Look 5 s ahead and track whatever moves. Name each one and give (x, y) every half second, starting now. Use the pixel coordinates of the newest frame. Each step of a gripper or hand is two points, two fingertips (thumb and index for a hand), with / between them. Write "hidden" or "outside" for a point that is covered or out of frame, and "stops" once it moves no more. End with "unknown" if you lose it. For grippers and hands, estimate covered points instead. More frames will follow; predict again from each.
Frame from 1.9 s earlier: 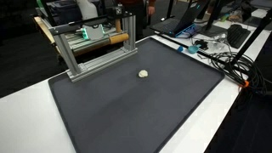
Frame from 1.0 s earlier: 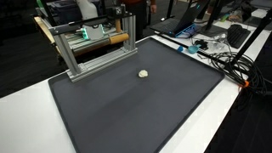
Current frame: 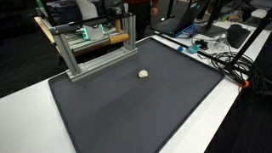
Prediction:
human hand: (152, 15)/(154, 17) (148, 12)/(150, 15) (146, 12)/(148, 14) (144, 11)/(146, 13) (142, 10)/(144, 12) (150, 13)/(152, 15) (148, 12)/(149, 14) stops
gripper: outside outside outside outside outside outside (107, 1)/outside (104, 3)/(122, 1) (108, 4)/(125, 3) (107, 9)/(124, 8) (107, 11)/(123, 10)

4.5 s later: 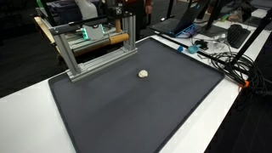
gripper: (107, 9)/(124, 8) (107, 12)/(122, 10) (108, 13)/(122, 11) (107, 11)/(123, 11) (110, 13)/(122, 13) (109, 12)/(119, 11) (108, 7)/(118, 6) (108, 8)/(119, 7) (109, 9)/(123, 7) (106, 9)/(122, 7) (104, 10)/(121, 8)

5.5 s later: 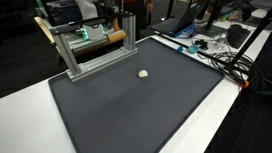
wooden roller: (116, 32) (117, 32) (117, 32) (117, 32) (118, 32) (133, 32) (140, 41) (146, 51) (144, 61) (144, 67) (142, 67)
human hand: (147, 11)/(149, 13) (147, 11)/(148, 13) (147, 11)/(148, 13) (147, 11)/(148, 13) (147, 11)/(148, 13) (147, 11)/(149, 13) (154, 14)/(156, 16) (161, 17)/(164, 19) (159, 15)/(161, 18) stops
gripper: (105, 12)/(120, 10) (109, 12)/(118, 10) (110, 11)/(118, 10) (109, 11)/(118, 9) (111, 11)/(118, 10) (123, 6)/(132, 4) (139, 21)/(147, 20) (142, 27)/(151, 26) (143, 40)/(151, 39) (142, 47)/(150, 46) (140, 47)/(148, 46)

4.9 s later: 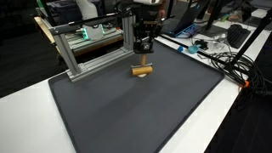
wooden roller: (142, 67) (142, 66) (142, 65) (142, 65) (140, 64) (138, 62) (137, 61) (142, 63) (144, 65) (145, 67) (146, 68)
gripper: (141, 47)/(148, 47) (141, 47)/(149, 46) (140, 47)/(148, 46) (140, 47)/(148, 46) (135, 49)/(143, 48) (134, 50)/(142, 49) (135, 44)/(143, 42) (142, 47)/(149, 45) (142, 50)/(150, 48) (144, 51)/(152, 49) (146, 52)/(154, 51)

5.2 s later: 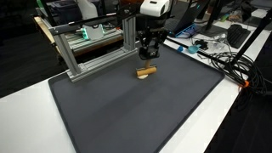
wooden roller: (147, 68) (150, 77) (147, 75) (143, 69) (140, 65) (139, 61) (141, 56) (145, 53) (151, 53) (148, 59) (143, 65)
gripper: (146, 53)/(154, 52) (149, 60)/(157, 59) (144, 55)/(153, 54) (139, 46)/(147, 45) (140, 48)/(148, 48) (137, 47)/(145, 47) (139, 30)/(148, 29) (140, 32)/(150, 32) (148, 30)/(157, 30) (140, 43)/(147, 45) (139, 45)/(146, 48)

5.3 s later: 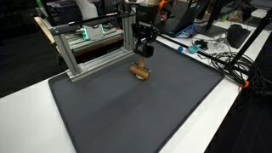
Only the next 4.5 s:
wooden roller: (140, 69) (141, 68) (141, 69) (138, 72) (137, 71) (136, 71) (135, 70) (138, 67) (142, 64) (142, 62)
gripper: (139, 47)/(146, 50) (140, 48)/(147, 50) (141, 47)/(148, 49) (139, 53)/(145, 55) (135, 57)/(142, 60) (138, 50)/(145, 53) (137, 49)/(144, 53) (139, 47)/(146, 49) (142, 44)/(149, 47) (141, 44)/(149, 46)

